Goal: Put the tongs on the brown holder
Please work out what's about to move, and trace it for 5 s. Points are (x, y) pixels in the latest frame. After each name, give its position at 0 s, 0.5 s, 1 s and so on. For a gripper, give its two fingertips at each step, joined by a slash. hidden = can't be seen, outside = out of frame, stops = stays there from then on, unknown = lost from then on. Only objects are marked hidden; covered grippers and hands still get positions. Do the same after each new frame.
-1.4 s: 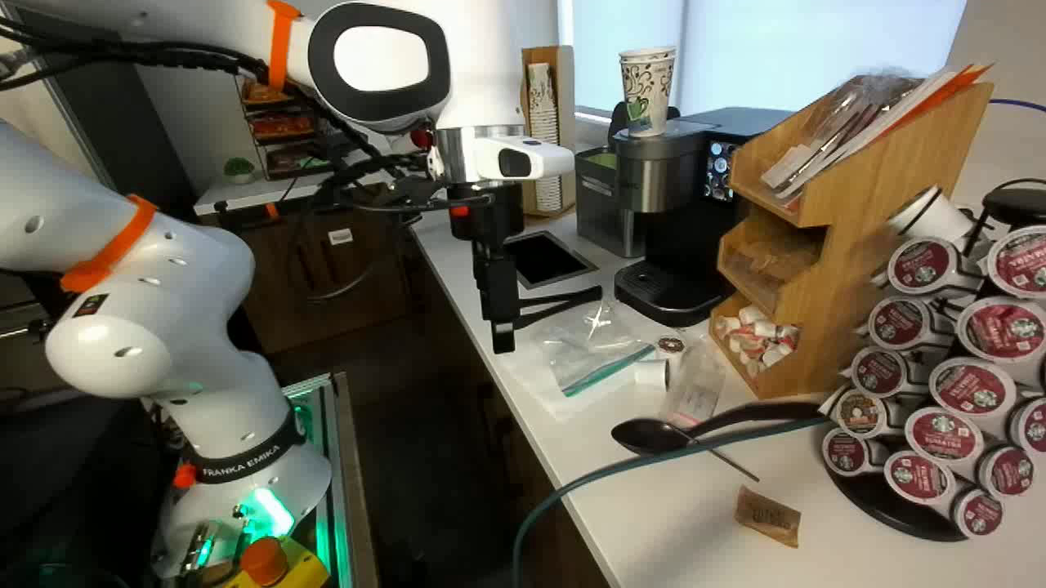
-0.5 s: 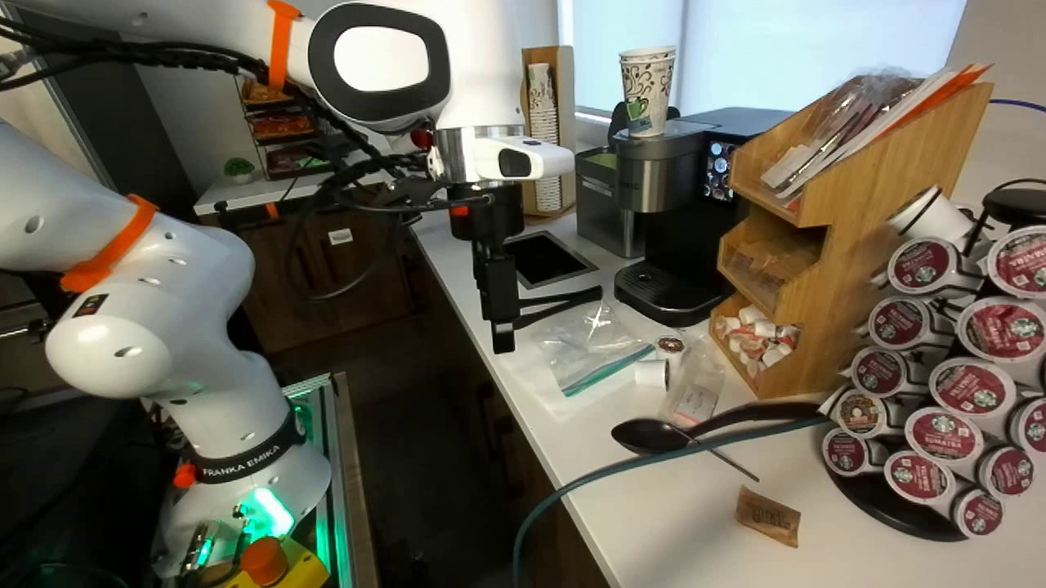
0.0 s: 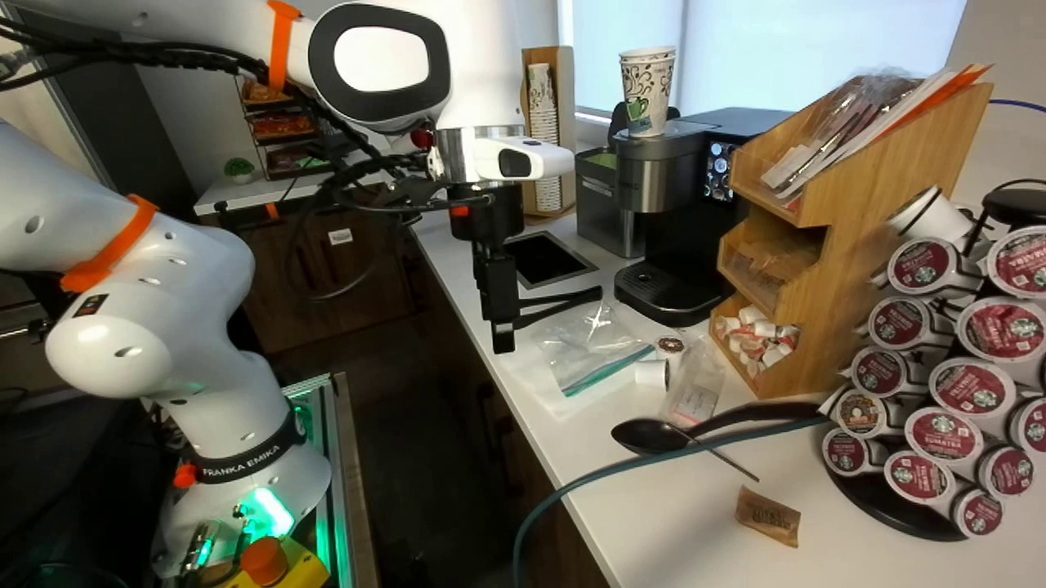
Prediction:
gripper: (505, 352)/(492, 322) (521, 316)/(508, 292) (520, 310)/(509, 288) (521, 309)/(509, 288) (521, 309)/(509, 288) (516, 307)/(508, 283) (508, 303)/(503, 279) (512, 304)/(505, 280) (532, 317)/(514, 295) (548, 315)/(530, 294) (551, 316)/(533, 296)

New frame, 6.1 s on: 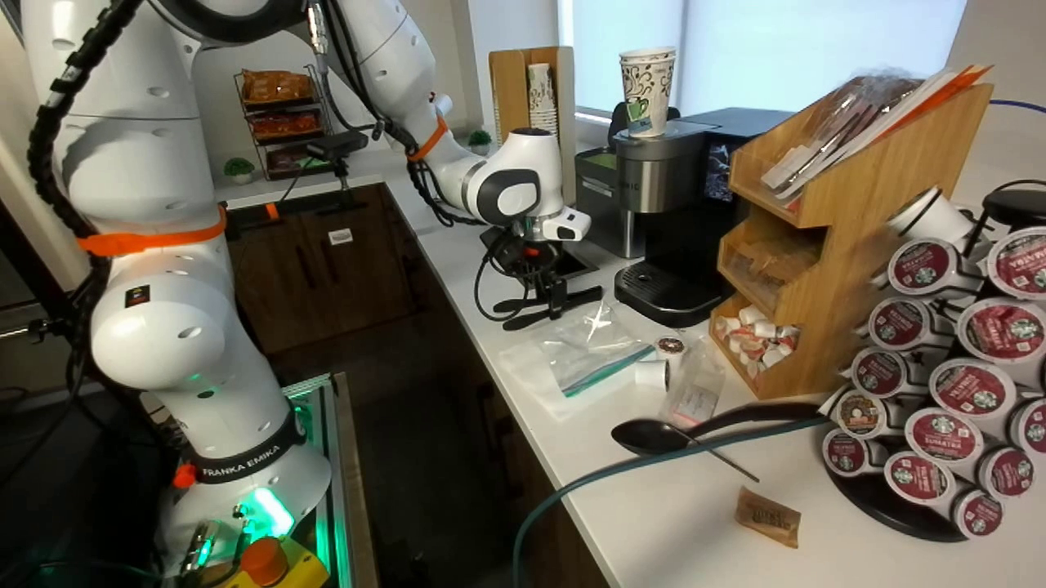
black tongs: (549, 307) (552, 290) (553, 281) (556, 287) (569, 254) (588, 229) (655, 167) (723, 106) (771, 60) (790, 40) (836, 57)
gripper: (555, 318)/(542, 302) (558, 307)/(552, 301) (552, 289)/(548, 284) (553, 306)/(552, 298) (562, 264)/(561, 258) (586, 237)/(583, 232) (684, 189)/(674, 190) (721, 161)/(710, 163) (800, 60)/(786, 65) (803, 45)/(790, 50) (861, 52)/(847, 53)

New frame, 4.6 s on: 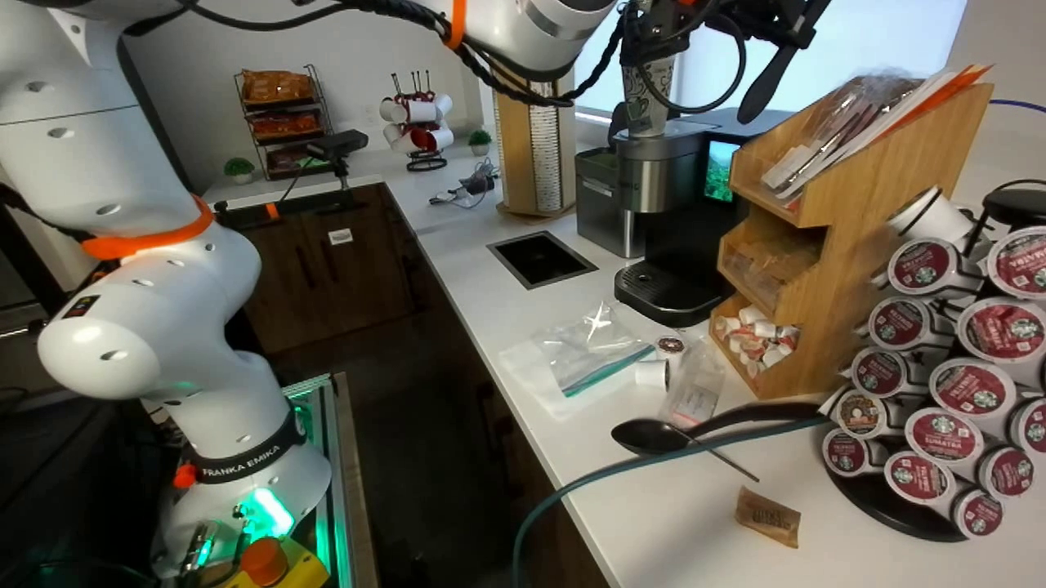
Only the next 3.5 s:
black tongs: (794, 36) (846, 62) (866, 59) (859, 67) (848, 76) (843, 87) (840, 99) (837, 110)
gripper: (810, 41)/(797, 45) (870, 55)/(856, 55) (891, 59)/(876, 59) (875, 56)/(861, 57) (854, 82)/(840, 83) (851, 96)/(829, 96) (869, 86)/(817, 88) outside

